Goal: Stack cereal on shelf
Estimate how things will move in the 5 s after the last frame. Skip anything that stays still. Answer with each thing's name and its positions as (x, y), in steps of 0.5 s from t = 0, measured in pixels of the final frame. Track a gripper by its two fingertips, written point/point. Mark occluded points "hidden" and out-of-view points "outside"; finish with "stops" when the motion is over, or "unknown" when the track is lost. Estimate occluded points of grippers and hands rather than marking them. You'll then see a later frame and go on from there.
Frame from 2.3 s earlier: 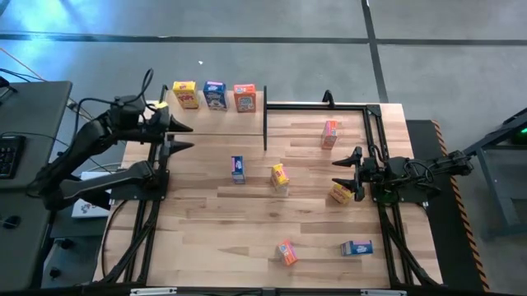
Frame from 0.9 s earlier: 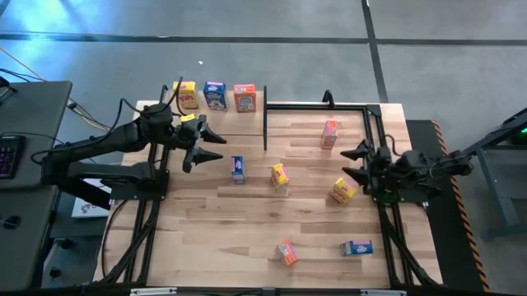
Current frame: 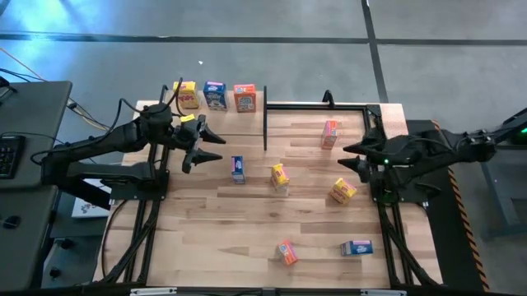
robot's right gripper: (337, 161)/(342, 151) (337, 180)/(347, 172) (338, 187)/(349, 178) (342, 195)/(352, 184) (342, 195)/(353, 185) (342, 196)/(353, 186) (343, 196)/(352, 186) (345, 195)/(351, 188) (346, 196)/(351, 190) (344, 197)/(349, 191) (333, 194)/(339, 187)

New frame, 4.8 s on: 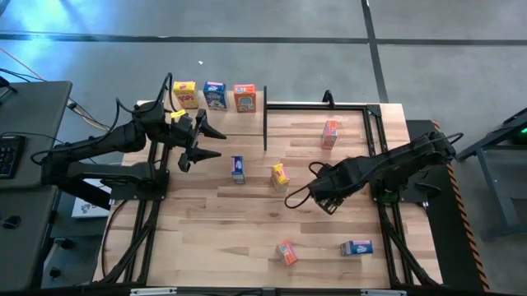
yellow Corn Pops cereal box: hidden (321, 189) (303, 182) (287, 178) (276, 180) (269, 183) (267, 182) (266, 180) stops
robot's left gripper: (226, 139)/(221, 154) (228, 139)/(223, 154) (244, 149)/(239, 163) (249, 161)/(244, 174) (246, 162)/(241, 175) (250, 166)/(246, 179) (257, 173)/(253, 185) (258, 174)/(254, 186) stops
robot's right gripper: (335, 195)/(341, 188) (327, 191)/(332, 184) (311, 185)/(315, 178) (296, 178)/(299, 170) (288, 182)/(290, 173) (278, 186)/(280, 177) (276, 184)/(278, 175) (273, 181)/(275, 172) stops

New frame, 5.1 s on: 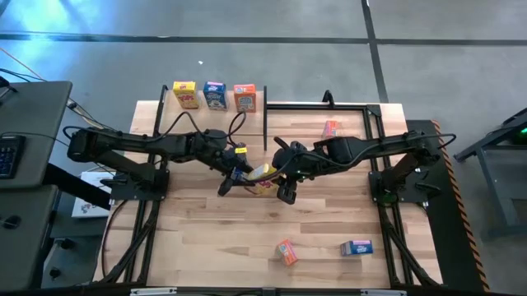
yellow Corn Pops cereal box: (262, 179) (262, 181) (262, 182) (256, 175) (238, 159) (224, 150) (209, 146) (206, 141) (206, 137) (206, 135) (203, 132)
robot's left gripper: (257, 178)/(254, 187) (257, 179)/(254, 188) (256, 179)/(253, 188) (249, 171)/(246, 181) (230, 155)/(228, 166) (216, 148)/(215, 159) (205, 145)/(205, 155) (203, 141)/(204, 151) (202, 136)/(204, 146) (202, 135)/(204, 145) (198, 134)/(201, 143)
robot's right gripper: (272, 178)/(275, 170) (272, 182)/(275, 172) (275, 182)/(278, 168) (293, 167)/(294, 150) (315, 165)/(316, 148) (330, 169)/(330, 154) (334, 175)/(333, 161) (334, 178)/(333, 165) (333, 181)/(331, 168) stops

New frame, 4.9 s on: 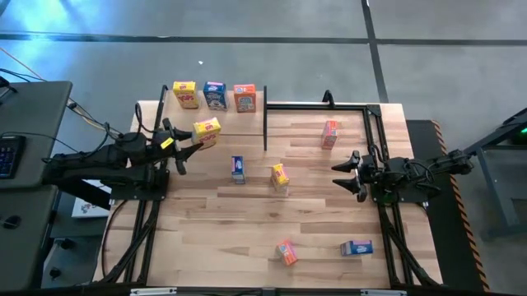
yellow Corn Pops cereal box: (207, 133) (192, 126) (185, 118) (182, 114) (184, 113) (187, 113) (187, 113) (185, 118) stops
robot's left gripper: (200, 134)/(203, 143) (188, 129)/(192, 138) (178, 119)/(185, 126) (177, 118)/(184, 124) (180, 119)/(188, 124) (181, 119)/(190, 123) (182, 119)/(191, 122) (181, 118)/(193, 123) (179, 117)/(192, 122) (175, 110)/(188, 116) (170, 103)/(183, 110)

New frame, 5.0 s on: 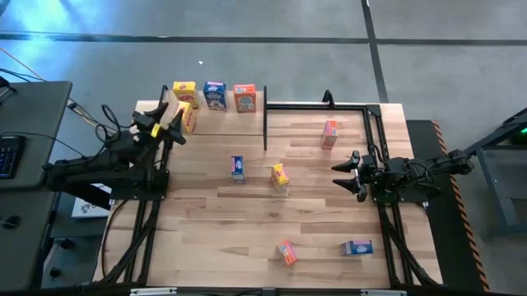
robot's left gripper: (170, 103)/(183, 110) (188, 119)/(196, 132) (195, 130)/(204, 142) (190, 128)/(202, 137) (184, 126)/(197, 134) (186, 130)/(198, 139) (182, 129)/(195, 136) (176, 125)/(190, 131) (172, 122)/(186, 127) (173, 123)/(186, 128) (163, 119)/(176, 124)

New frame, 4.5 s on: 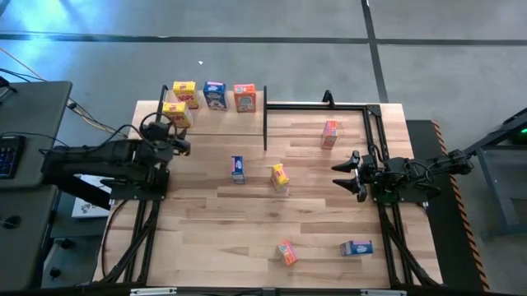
robot's left gripper: (173, 123)/(186, 128) (163, 119)/(176, 124) (155, 109)/(169, 113) (159, 110)/(175, 113) (163, 108)/(180, 111) (163, 107)/(181, 110) (170, 104)/(187, 108) (167, 104)/(185, 107) (172, 110)/(186, 117) (183, 114)/(195, 124) (204, 119)/(213, 131)

